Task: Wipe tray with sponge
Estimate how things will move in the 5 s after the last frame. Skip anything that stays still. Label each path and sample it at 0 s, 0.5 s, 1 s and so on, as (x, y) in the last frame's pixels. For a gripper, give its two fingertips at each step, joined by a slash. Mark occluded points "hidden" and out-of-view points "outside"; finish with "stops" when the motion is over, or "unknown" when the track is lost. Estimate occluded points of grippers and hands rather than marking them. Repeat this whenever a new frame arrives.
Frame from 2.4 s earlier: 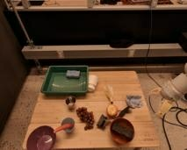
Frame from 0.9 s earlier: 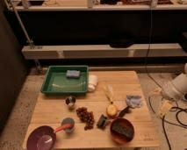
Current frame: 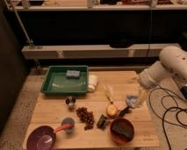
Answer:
robot's right gripper: (134, 103)/(127, 83) (117, 99)/(110, 79) (118, 99)/(110, 79) (114, 95)/(107, 75) (104, 77)/(98, 59) (93, 65)/(87, 48) (77, 69)/(71, 52) (76, 69)/(71, 53) (78, 72)/(72, 56) (81, 82)/(75, 68) (76, 84)/(72, 69)

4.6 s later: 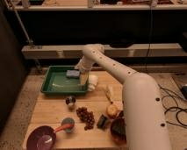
robot's right gripper: (81, 83)/(75, 69) (76, 84)/(72, 69) (75, 84)/(72, 70) (76, 84)/(75, 70) (76, 83)/(76, 69) (77, 83)/(76, 70) (77, 83)/(78, 70) (77, 81)/(78, 68) (78, 80)/(78, 68) (77, 81)/(78, 69) (77, 82)/(77, 70)

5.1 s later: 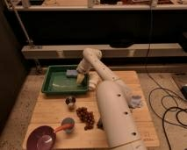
blue sponge: (73, 74) (72, 75) (71, 76) (71, 77) (73, 76) (73, 79) (72, 80) (73, 79) (68, 77) (61, 76) (62, 79)
robot's right gripper: (77, 82)/(77, 71) (76, 78)/(76, 75) (76, 77)/(76, 76) (77, 77)/(76, 76) (79, 73)/(79, 72) (80, 78)/(79, 77) (79, 78)/(78, 77) (79, 78)/(79, 77) (73, 74)/(73, 73) (64, 74)/(64, 73) (67, 76)/(67, 75)

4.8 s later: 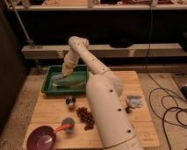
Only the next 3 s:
blue sponge: (58, 77) (67, 81) (73, 81) (71, 78) (71, 77) stops
robot's right gripper: (64, 74)/(64, 74) (73, 78)/(72, 77) (78, 77)/(78, 76) (76, 74)/(76, 74) (75, 74)/(75, 73) stops

